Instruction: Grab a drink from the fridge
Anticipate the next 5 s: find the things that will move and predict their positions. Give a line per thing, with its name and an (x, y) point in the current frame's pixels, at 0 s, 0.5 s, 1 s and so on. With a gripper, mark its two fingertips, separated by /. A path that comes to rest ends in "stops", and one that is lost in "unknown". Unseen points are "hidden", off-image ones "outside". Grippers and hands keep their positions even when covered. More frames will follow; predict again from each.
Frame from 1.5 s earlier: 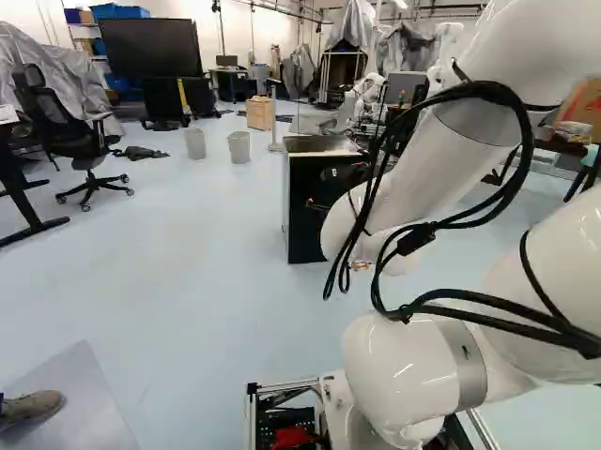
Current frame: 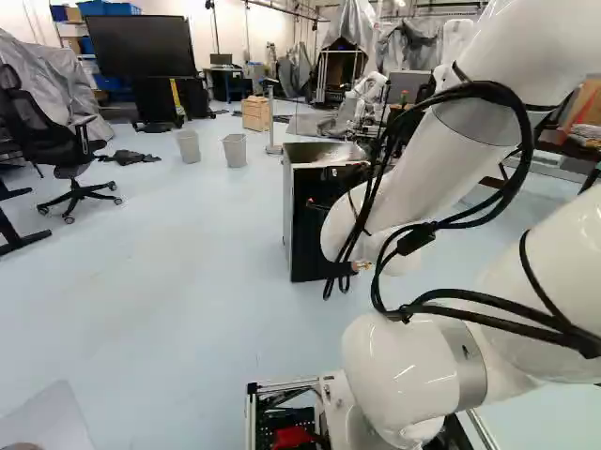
black mini fridge door: (332, 223) (336, 229) (340, 235) (342, 240) stops
robot's right gripper: (311, 202)/(352, 200) (311, 202)/(352, 200) (311, 202)/(352, 200) (310, 201)/(351, 200) (309, 202)/(350, 200) (305, 197)/(346, 197) (301, 191)/(343, 194) (300, 186)/(341, 193) (302, 185)/(342, 196) (302, 191)/(342, 203) (299, 193)/(338, 205)

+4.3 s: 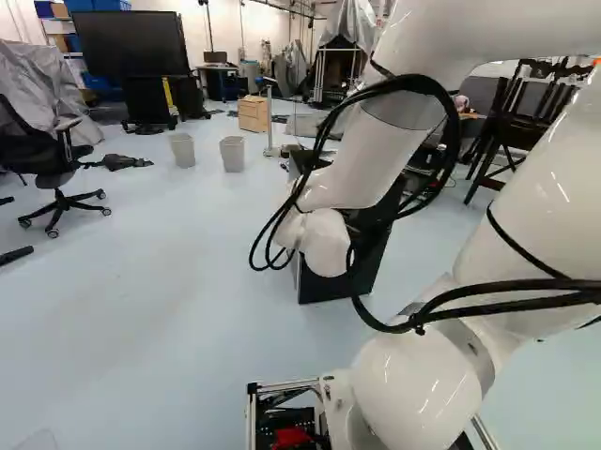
robot's right gripper: (302, 189)/(343, 200) (300, 193)/(340, 205) (297, 194)/(335, 205) (294, 194)/(331, 206) (286, 188)/(321, 202) (281, 182)/(314, 196) (282, 188)/(313, 201) (283, 195)/(314, 208) (285, 195)/(316, 208) (287, 193)/(316, 207) (291, 192)/(318, 207)

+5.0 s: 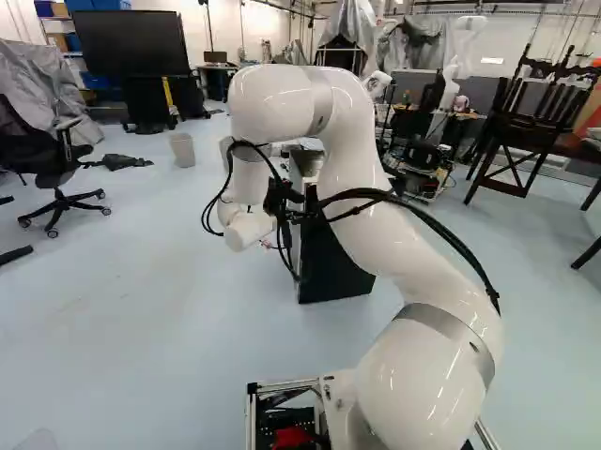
robot's right gripper: (290, 192)/(318, 207) (295, 192)/(321, 209) (297, 191)/(323, 209) (300, 190)/(326, 208) (302, 191)/(328, 207) (301, 192)/(328, 205) (303, 192)/(329, 205) (304, 192)/(331, 206) (308, 194)/(335, 207) (311, 196)/(339, 209) (313, 199)/(341, 211)

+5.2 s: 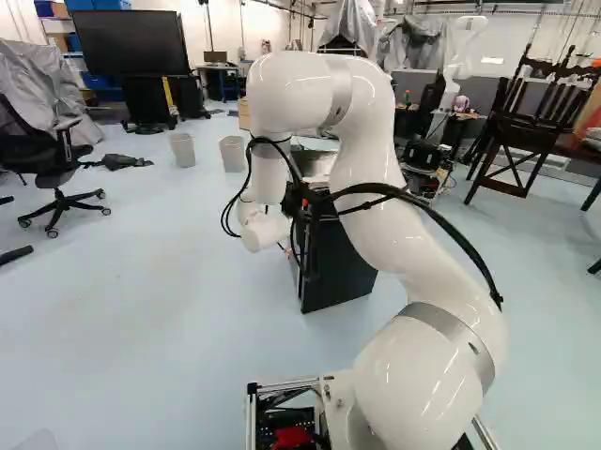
black mini fridge door: (344, 247) (345, 250) (347, 254) (348, 256) (349, 258) (350, 260) (356, 263) (360, 267) stops
robot's right gripper: (313, 201)/(342, 212) (314, 205)/(345, 216) (314, 212)/(348, 221) (314, 213)/(348, 222) (318, 211)/(352, 220) (331, 210)/(364, 221) (343, 211)/(376, 223) (349, 219)/(385, 229) (346, 229)/(386, 235) stops

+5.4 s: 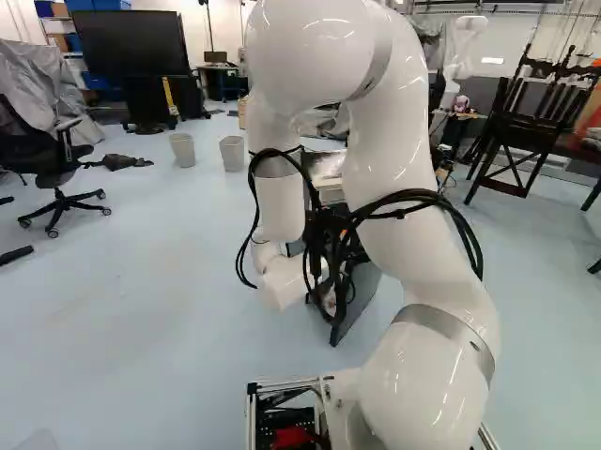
black mini fridge door: (361, 267) (361, 267) (361, 267) (361, 267) (361, 267) (361, 267) (361, 267) (361, 267) (361, 267) (370, 271) (384, 275)
robot's right gripper: (350, 227)/(390, 236) (344, 229)/(385, 238) (332, 228)/(372, 238) (337, 220)/(370, 239) (341, 212)/(365, 238) (349, 204)/(367, 231) (357, 204)/(373, 231) (360, 205)/(375, 233) (367, 209)/(380, 237) (380, 215)/(390, 244) (402, 218)/(409, 248)

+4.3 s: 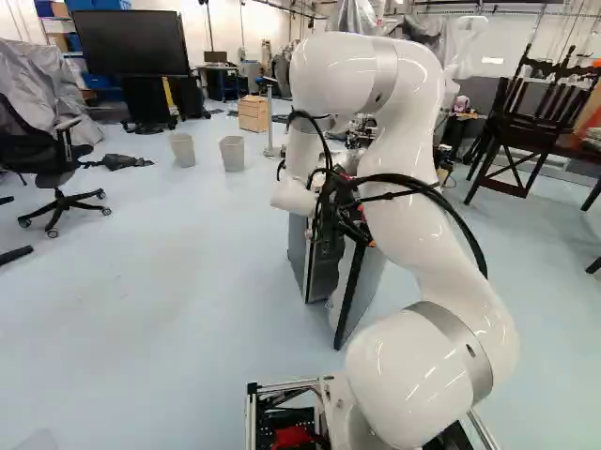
black mini fridge door: (364, 269) (377, 274) (394, 277) (409, 276) (423, 274) (433, 272) stops
robot's right gripper: (373, 213)/(385, 242) (392, 217)/(401, 247) (415, 221)/(420, 251) (437, 225)/(438, 256) (461, 230)/(456, 260) (484, 234)/(474, 264) (485, 235)/(483, 266) (471, 224)/(490, 255) (449, 215)/(482, 241) (427, 207)/(467, 228) (407, 201)/(449, 215)

